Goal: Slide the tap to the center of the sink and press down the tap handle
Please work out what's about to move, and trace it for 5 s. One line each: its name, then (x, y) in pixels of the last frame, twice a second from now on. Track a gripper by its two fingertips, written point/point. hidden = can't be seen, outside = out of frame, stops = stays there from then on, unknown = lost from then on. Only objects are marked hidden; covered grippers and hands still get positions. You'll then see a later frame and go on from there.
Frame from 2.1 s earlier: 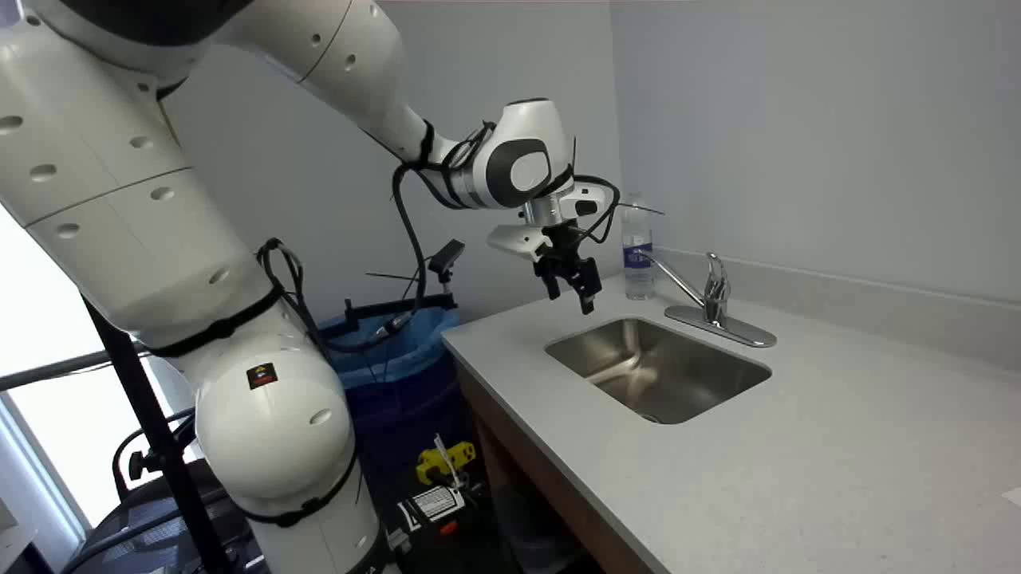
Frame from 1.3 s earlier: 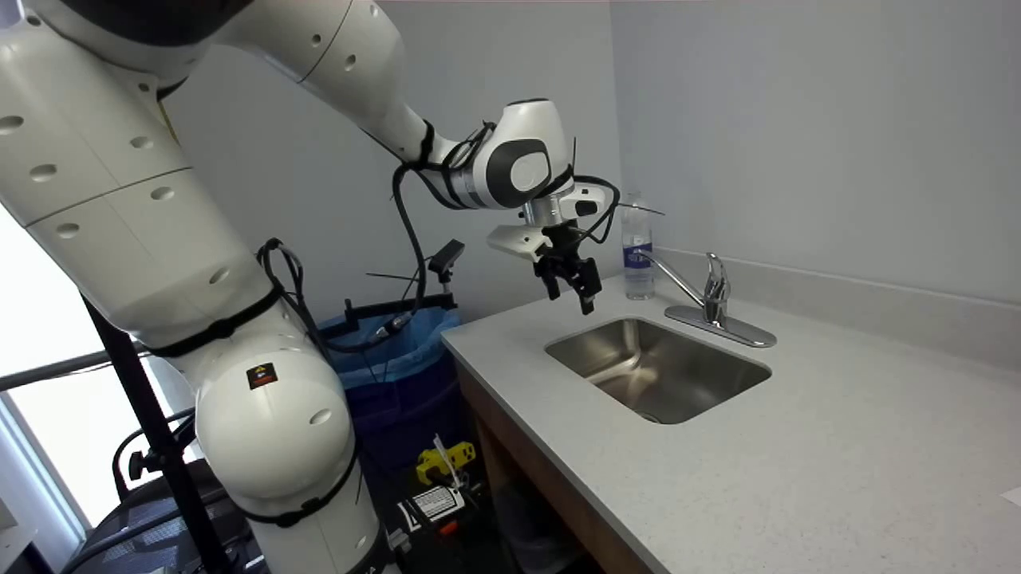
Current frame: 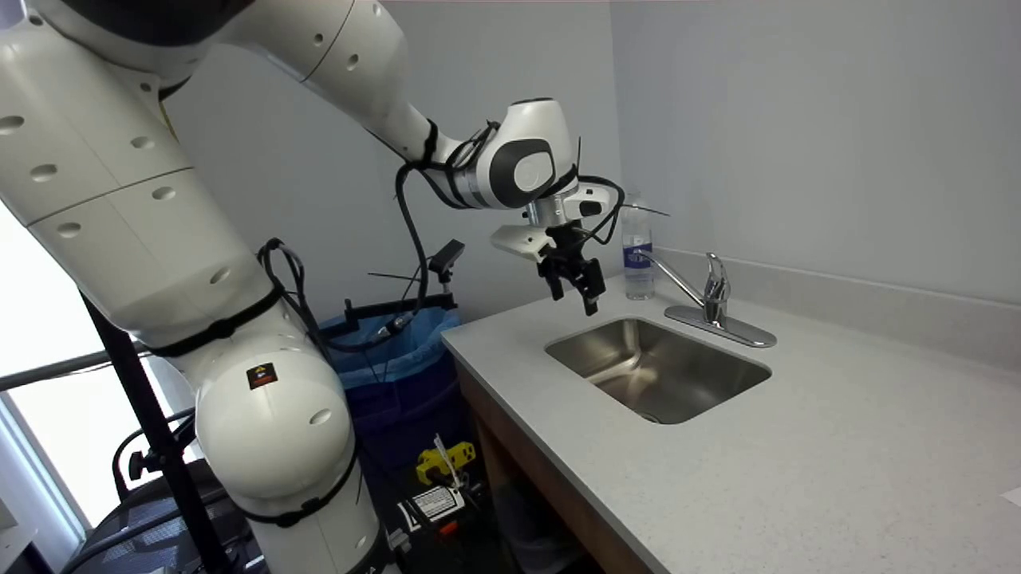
gripper: (591, 312)/(560, 298) (616, 307)/(583, 293) (642, 292)/(606, 282) (650, 286)/(614, 276) (650, 286)/(614, 277) (656, 282)/(621, 271) (668, 276)/(635, 265) (670, 263)/(639, 251) (670, 264)/(639, 252) (672, 265)/(640, 253) (680, 260)/(649, 247)

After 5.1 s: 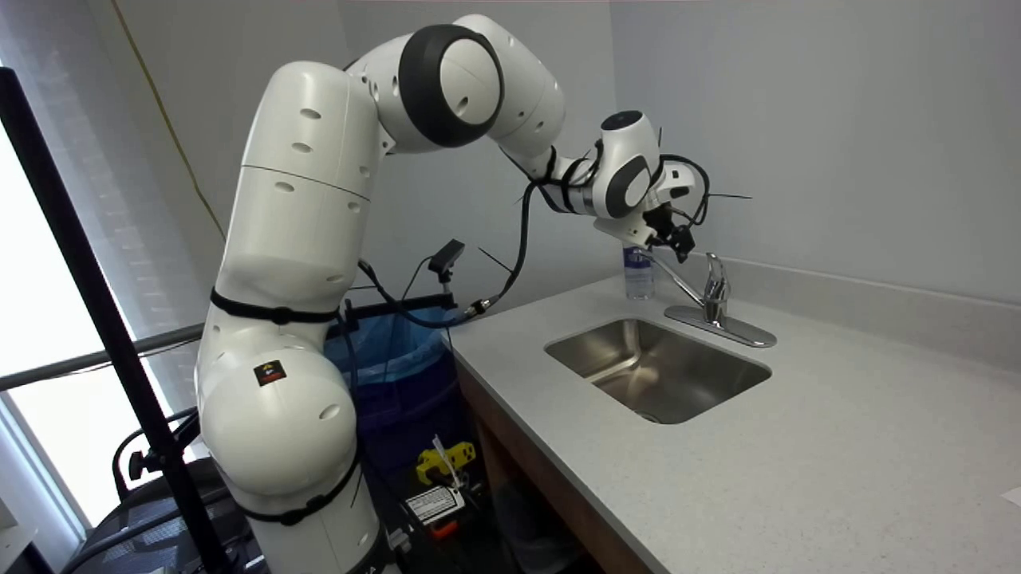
gripper: (681, 259)/(650, 246) (681, 263)/(651, 250) (679, 263)/(650, 249) (676, 268)/(649, 251) (674, 270)/(648, 252) (669, 272)/(643, 254) (667, 274)/(641, 256) (665, 275)/(639, 257) (659, 282)/(633, 264) (660, 286)/(634, 268) (687, 306)/(659, 288)

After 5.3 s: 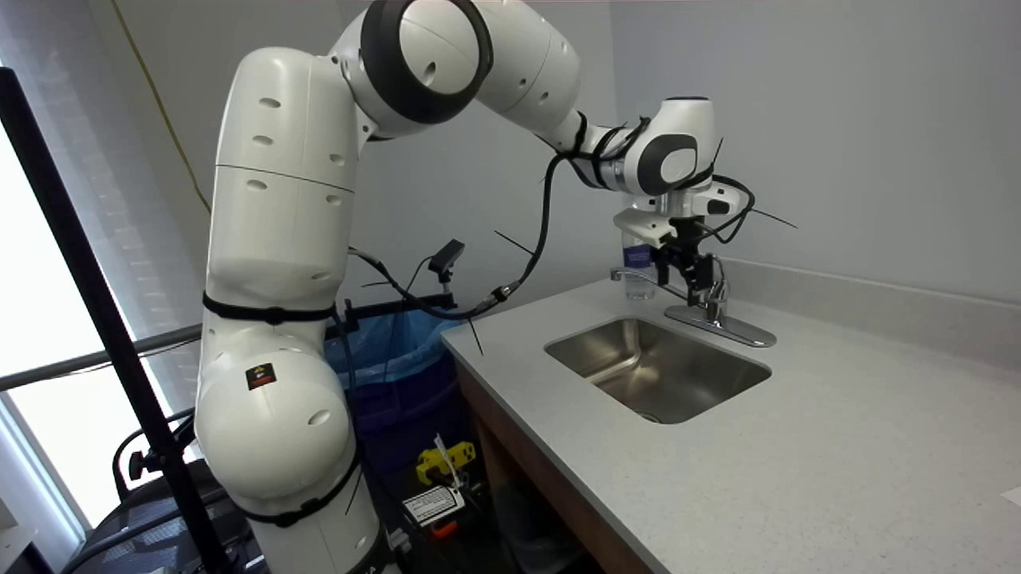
chrome tap spout: (656, 285) (656, 285) (656, 285) (656, 287) (657, 289) (660, 290) (664, 292) (669, 293) stops
gripper: (692, 305)/(664, 286) (681, 282)/(653, 265) (653, 281)/(626, 264) (654, 295)/(627, 278) (669, 297)/(641, 280) (683, 305)/(656, 287) (685, 307)/(659, 289) (691, 310)/(665, 291) (699, 311)/(673, 292) (713, 285)/(685, 266) (726, 250)/(697, 232)

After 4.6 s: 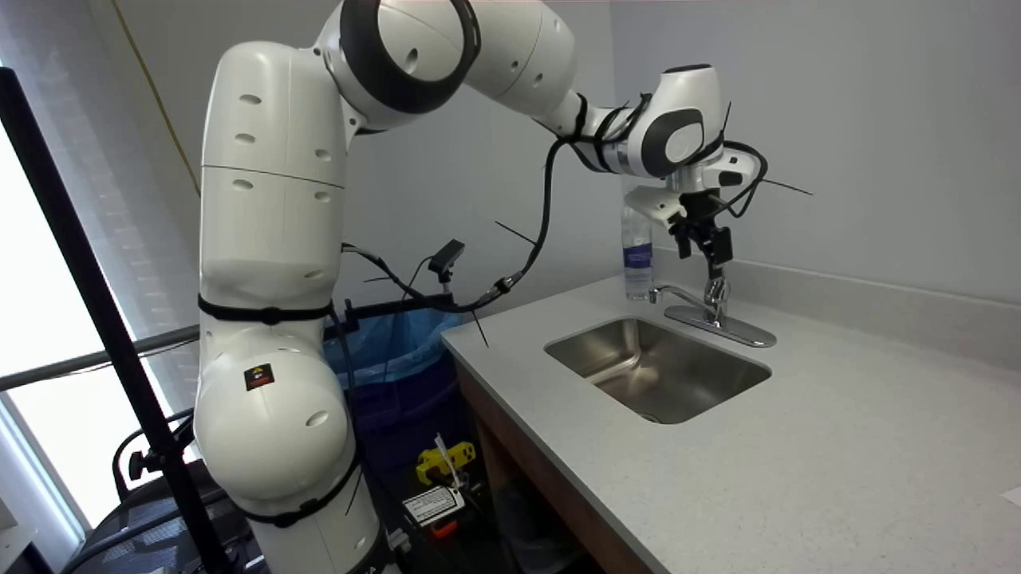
gripper: (714, 277)/(687, 258) (728, 247)/(699, 229) (723, 252)/(695, 234) (721, 261)/(693, 243) (710, 272)/(682, 254) (696, 278)/(669, 260) (696, 276)/(669, 258) (700, 273)/(671, 256) (711, 264)/(678, 249) (698, 253)/(667, 236) (673, 229)/(645, 211)

